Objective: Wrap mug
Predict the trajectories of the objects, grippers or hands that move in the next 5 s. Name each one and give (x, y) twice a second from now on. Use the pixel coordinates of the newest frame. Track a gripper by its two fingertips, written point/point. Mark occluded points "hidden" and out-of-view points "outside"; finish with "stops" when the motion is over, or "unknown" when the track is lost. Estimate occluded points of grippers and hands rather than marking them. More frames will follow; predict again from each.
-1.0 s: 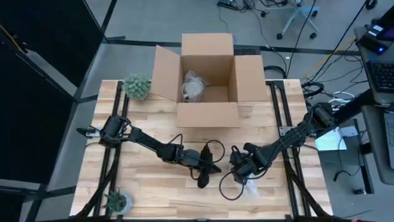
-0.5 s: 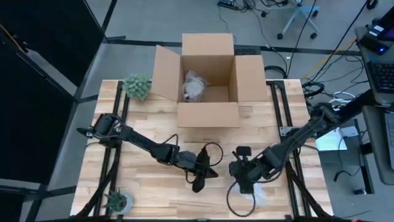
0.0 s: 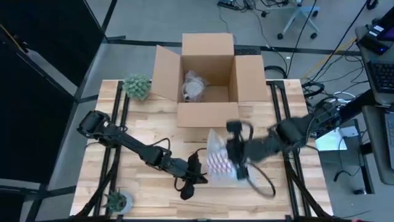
bubble-wrapped patterned mug: (222, 162) (219, 124) (216, 86) (213, 92) stops
left gripper: (208, 183)/(208, 181) (207, 179)/(207, 178) (206, 176)/(206, 175) (206, 176)/(206, 175) (204, 174)/(204, 173) (191, 166)/(191, 164) (174, 155)/(174, 154) (164, 149)/(164, 147) (163, 150)/(163, 149) (161, 149)/(161, 148) (159, 141)/(159, 140)
right gripper: (226, 154)/(228, 166) (221, 122)/(219, 125) (217, 90)/(211, 84) (214, 97)/(210, 89) (217, 94)/(214, 83) (234, 98)/(233, 88) (246, 110)/(246, 106) (243, 117)/(243, 115) (243, 125)/(243, 124) (247, 126)/(247, 125) (247, 125)/(247, 124)

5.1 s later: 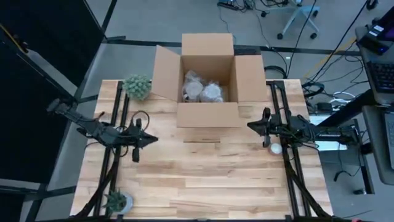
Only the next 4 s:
left gripper: (158, 139)/(158, 138) (157, 134)/(157, 132) (156, 128)/(156, 127) stops

